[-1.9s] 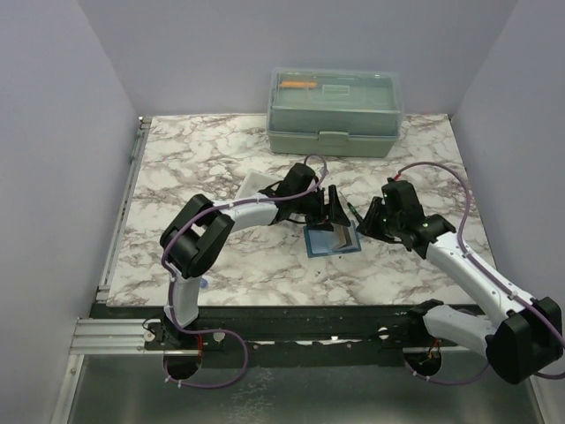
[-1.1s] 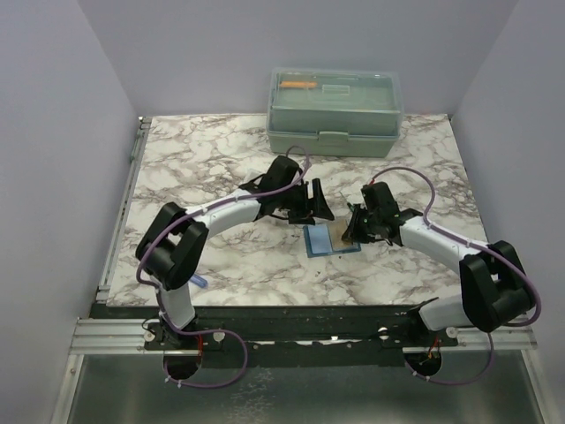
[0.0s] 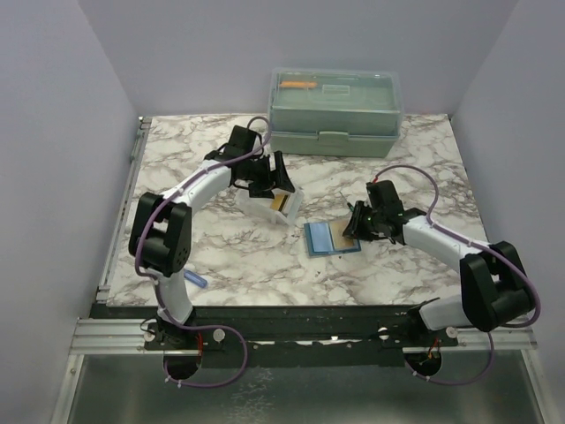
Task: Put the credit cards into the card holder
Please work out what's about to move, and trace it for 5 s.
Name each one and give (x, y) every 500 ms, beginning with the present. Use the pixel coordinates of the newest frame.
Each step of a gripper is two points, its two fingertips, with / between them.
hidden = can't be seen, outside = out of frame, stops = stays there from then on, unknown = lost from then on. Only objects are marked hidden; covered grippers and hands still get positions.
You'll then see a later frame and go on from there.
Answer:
white plastic tray: (271, 198) (271, 198) (272, 199) (275, 201) (279, 202) (283, 203) (283, 203) (282, 202) (275, 199) (268, 197) (266, 195)
gold credit card: (280, 202) (280, 202) (280, 203) (282, 205) (289, 203) (291, 198) (282, 186) (278, 174) (275, 179) (294, 205) (324, 237)
gold card with black stripe: hidden hidden hidden hidden hidden hidden (293, 204) (291, 204) (283, 201) (279, 202) hidden
robot's left gripper: (274, 195)/(293, 189) (283, 205)/(301, 200) (288, 204)/(304, 200) (292, 203)/(300, 201) (294, 203)/(297, 202) (292, 198)/(292, 198) (277, 178)/(277, 178) (276, 176)/(276, 176) (273, 181)/(273, 181) (298, 208)/(298, 208) (324, 235)/(324, 235)
robot's right gripper: (344, 234)/(349, 235) (345, 232)/(350, 234) (345, 231)/(350, 232) (345, 231)/(349, 232) (345, 231)/(349, 232) (345, 231)/(349, 233) (337, 216)/(344, 217) (318, 212)/(325, 214) (303, 211)/(309, 213) (314, 215)/(321, 216) (344, 232)/(345, 233)

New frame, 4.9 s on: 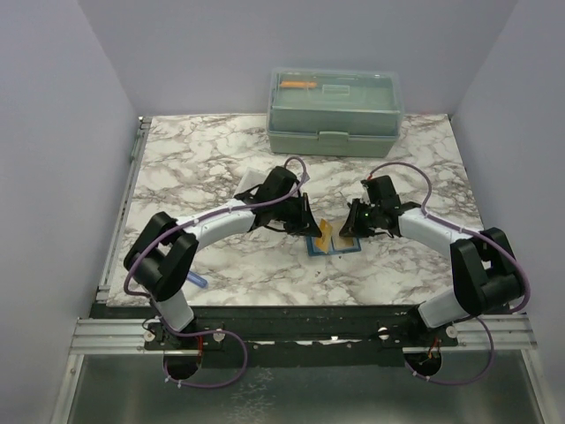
gold credit card: (323, 236) (328, 239) (325, 241) (325, 241) (329, 237) (331, 235) (331, 232) (332, 230) (336, 228) (339, 230) (340, 232)
robot's left gripper: (321, 233)/(321, 233) (325, 238)/(325, 238) (321, 241)/(321, 241) (321, 241)/(321, 241) (323, 237)/(323, 237) (324, 233)/(324, 233) (322, 229)/(322, 229) (322, 227)/(322, 227) (327, 228)/(327, 228) (330, 232)/(335, 231) (330, 226)/(343, 224)
robot's right gripper: (341, 233)/(342, 234) (345, 232)/(346, 232) (344, 232)/(345, 232) (344, 232)/(345, 232) (344, 231)/(346, 232) (349, 232)/(352, 234) (348, 233)/(351, 234) (348, 233)/(351, 234) (350, 234)/(353, 235) stops

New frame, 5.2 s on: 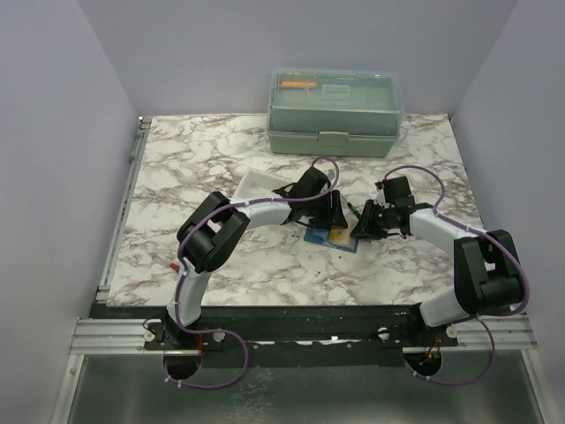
gold credit card: (340, 232) (342, 233) (344, 236) (345, 238) (347, 238) stops
robot's left gripper: (334, 228)/(347, 226) (328, 228)/(343, 227) (347, 232)/(361, 232) (334, 233)/(350, 232) (332, 235)/(348, 234) (342, 235)/(359, 235) (327, 226)/(345, 224) (284, 197)/(304, 195) (277, 205)/(298, 204) (279, 204)/(300, 203) (286, 208)/(303, 206)
robot's right gripper: (352, 234)/(355, 235) (360, 234)/(364, 235) (359, 237)/(361, 238) (360, 235)/(362, 237) (358, 236)/(361, 237) (360, 237)/(363, 238) (363, 231)/(367, 232) (332, 235)/(333, 235) (338, 234)/(339, 234) stops

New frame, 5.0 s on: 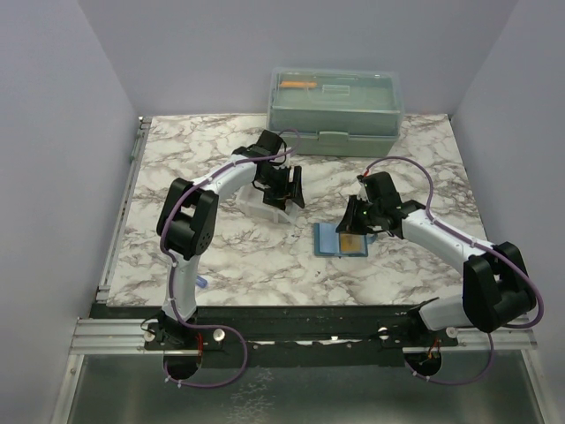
white plastic tray: (268, 198) (272, 202) (279, 203) (288, 202) stops
gold card with black stripe: (278, 201) (280, 203) (286, 201) (295, 198) (280, 187) (302, 160) (323, 164) (331, 167) (339, 194) (348, 232) (348, 241)
robot's left gripper: (286, 208)/(303, 206) (291, 207)/(301, 205) (293, 204)/(297, 203) (292, 202)/(293, 202) (275, 187)/(275, 187) (297, 160)/(297, 160) (317, 171)/(317, 171) (324, 178)/(324, 178) (325, 195)/(330, 192) (332, 227)/(336, 226) (329, 240)/(329, 240)
robot's right gripper: (337, 230)/(338, 230) (337, 230)/(338, 230) (337, 230)/(338, 231) (337, 231)/(338, 231) (338, 232)/(339, 232) (328, 189)/(336, 192) (332, 178)/(334, 182) (340, 177)/(340, 178) (350, 189)/(350, 189) (357, 233)/(357, 233) (354, 243)/(354, 243)

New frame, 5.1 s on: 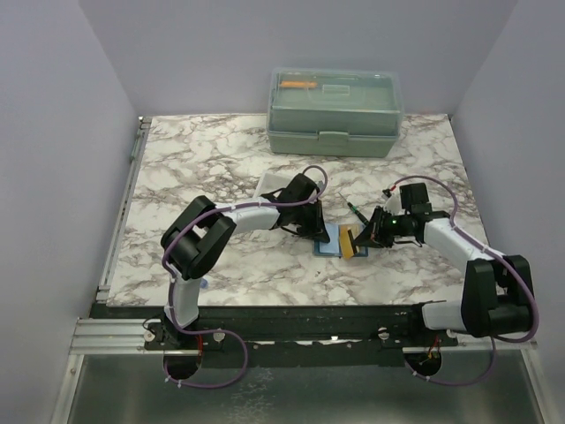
blue card holder: (341, 240) (341, 240) (341, 240) (341, 240) (341, 240) (341, 240) (341, 240) (341, 240) (338, 241) (321, 242) (305, 243)
gold credit card: (350, 239) (350, 239) (350, 239) (350, 239) (350, 239) (350, 239) (350, 239) (351, 239) (348, 240) (331, 241) (314, 242)
gold card with black stripe: (348, 242) (346, 244) (345, 241) (342, 237) (340, 236) (337, 237) (334, 238) (331, 239) (326, 240) (309, 240) (293, 240)
robot's left gripper: (329, 240)/(329, 240) (326, 241)/(326, 241) (324, 243)/(324, 243) (325, 243)/(325, 243) (325, 244)/(325, 244) (321, 238)/(324, 238) (312, 246)/(313, 246) (314, 248)/(314, 248) (312, 248)/(315, 248) (302, 229)/(317, 229) (260, 252)/(281, 243)
robot's right gripper: (354, 243)/(354, 243) (353, 246)/(353, 246) (352, 241)/(352, 241) (349, 235)/(349, 235) (345, 238)/(345, 238) (344, 237)/(349, 239) (347, 238)/(352, 240) (330, 242)/(333, 244) (336, 232)/(350, 235) (346, 235)/(362, 239) (310, 242)/(323, 247)

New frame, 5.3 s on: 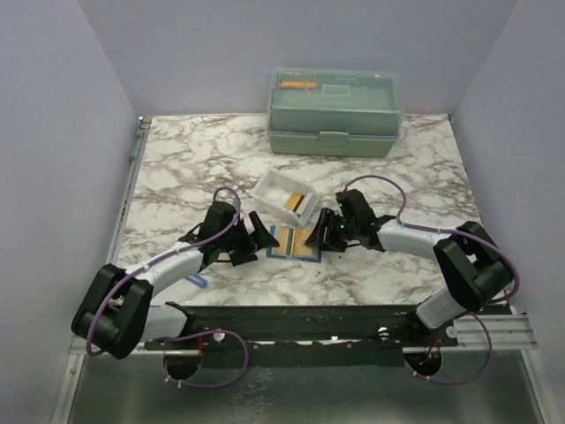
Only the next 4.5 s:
blue card holder: (295, 244) (300, 244) (306, 243) (314, 246) (324, 252) stops
gold credit card: (304, 243) (306, 244) (310, 244) (315, 246) hidden hidden hidden hidden hidden hidden
robot's left gripper: (258, 256)/(278, 243) (269, 240)/(288, 230) (286, 246)/(303, 237) (303, 241)/(320, 232) (320, 241)/(336, 235) (327, 249)/(334, 246) (329, 254)/(334, 252) (330, 256)/(335, 253) (330, 243)/(334, 241) (328, 246)/(328, 246)
robot's right gripper: (306, 244)/(319, 248) (307, 245)/(318, 248) (307, 245)/(318, 249) (319, 252)/(334, 257) (340, 254)/(354, 260) (353, 232)/(365, 240) (337, 238)/(346, 243) (339, 249)/(340, 250) stops

